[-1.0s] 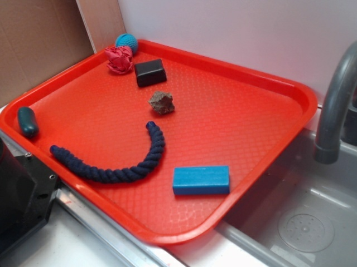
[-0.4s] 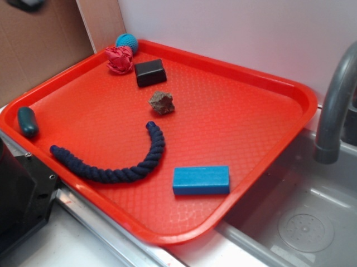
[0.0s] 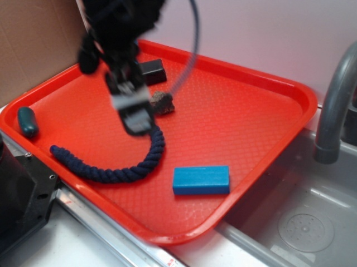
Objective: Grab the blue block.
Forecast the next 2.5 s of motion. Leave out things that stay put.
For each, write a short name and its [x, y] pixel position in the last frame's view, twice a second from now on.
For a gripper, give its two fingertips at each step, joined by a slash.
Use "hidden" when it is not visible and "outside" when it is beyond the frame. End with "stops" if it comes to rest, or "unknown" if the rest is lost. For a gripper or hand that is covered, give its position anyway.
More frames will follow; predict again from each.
blue rectangular block: [201, 180] [201, 180] [201, 180] [203, 180] [153, 128] [90, 47]
robot's right gripper: [139, 89]/[146, 127] [174, 120]/[176, 163] [182, 135]/[186, 179] [202, 176]/[201, 219] [161, 141]/[165, 169] [72, 48]/[89, 63]

